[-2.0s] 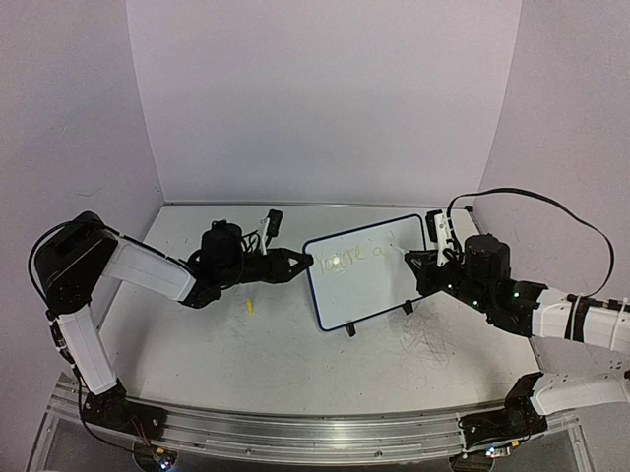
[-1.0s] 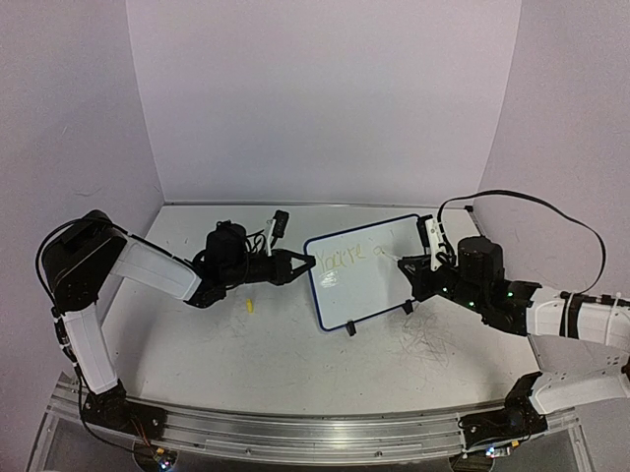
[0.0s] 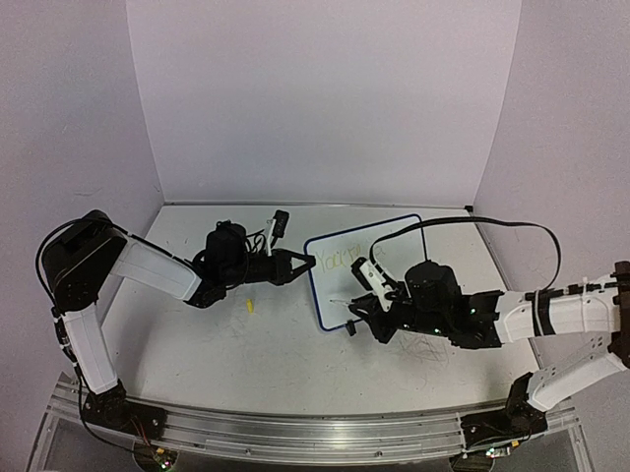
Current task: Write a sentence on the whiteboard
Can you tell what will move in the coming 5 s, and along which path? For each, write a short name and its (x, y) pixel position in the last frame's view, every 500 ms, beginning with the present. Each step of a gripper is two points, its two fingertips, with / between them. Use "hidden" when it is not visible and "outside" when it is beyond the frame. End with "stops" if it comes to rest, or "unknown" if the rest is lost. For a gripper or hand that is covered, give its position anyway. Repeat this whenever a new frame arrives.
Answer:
white marker with yellow tip: (349, 303) (344, 294) (340, 296) (339, 296) (340, 300) (345, 310) (345, 305) (345, 297) (348, 302) stops
right gripper: (348, 308)/(352, 301) (342, 298)/(346, 292) (337, 300)/(341, 293) (336, 300)/(340, 293) (337, 302)/(341, 296) (342, 313)/(345, 308) (342, 307)/(346, 301) (342, 299)/(346, 293) (345, 304)/(350, 298) (347, 309)/(352, 304) (348, 309)/(352, 303)

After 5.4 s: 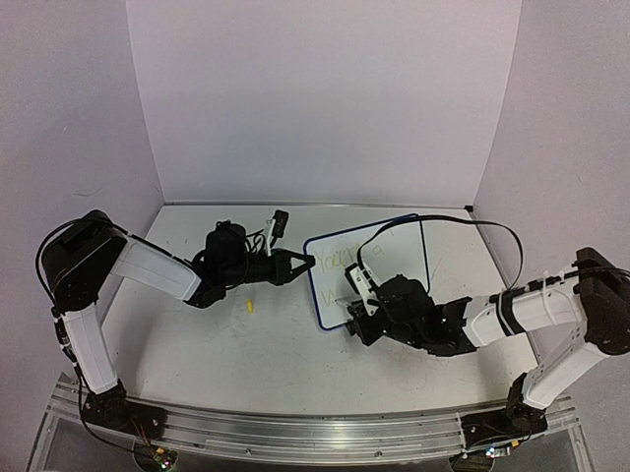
white marker with yellow tip: (350, 307) (351, 295) (356, 295) (354, 298) (355, 297) (359, 292) (371, 279) (377, 272) (372, 279) (366, 285) (360, 289)
right gripper: (348, 309)/(352, 303) (348, 297)/(353, 291) (353, 297)/(358, 291) (351, 301)/(356, 294) (352, 300)/(357, 293) (357, 295)/(362, 289) (369, 282)/(374, 276) (376, 276)/(381, 270) (370, 282)/(375, 276) (364, 288)/(369, 282) (358, 293)/(362, 286)

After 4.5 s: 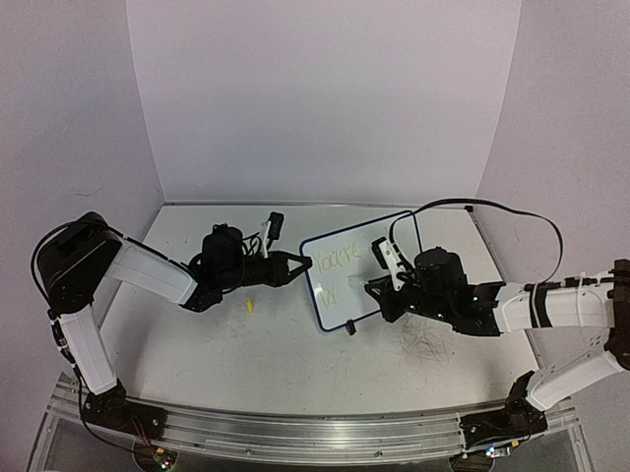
white marker with yellow tip: (366, 284) (360, 289) (356, 290) (358, 290) (356, 291) (353, 296) (353, 300) stops
right gripper: (364, 287)/(369, 281) (358, 293)/(362, 286) (354, 293)/(358, 287) (356, 293)/(360, 286) (353, 293)/(358, 287) (350, 298)/(354, 293) (350, 302)/(354, 297) (351, 304)/(355, 298) stops

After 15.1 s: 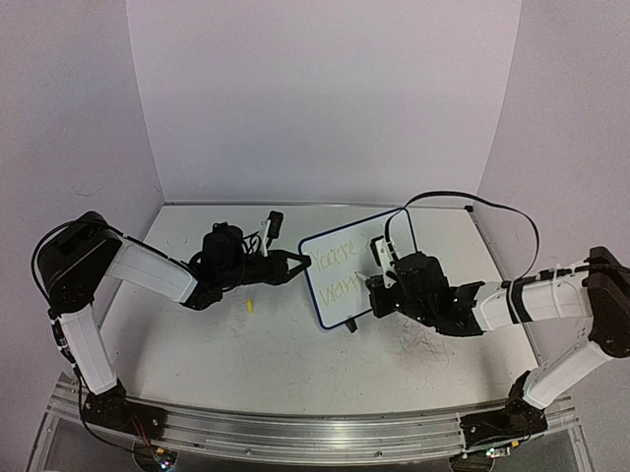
white marker with yellow tip: (368, 281) (373, 279) (371, 285) (371, 287) (372, 292) (372, 293) (375, 292) (376, 284) (374, 283) (376, 288) (378, 291)
right gripper: (365, 283)/(370, 277) (370, 281)/(375, 275) (368, 286)/(373, 281) (368, 287)/(373, 283) (369, 293)/(374, 288) (369, 295)/(374, 289) (372, 294)/(377, 288) (373, 285)/(378, 280) (370, 285)/(375, 279) (373, 289)/(378, 284) (375, 292)/(380, 287)

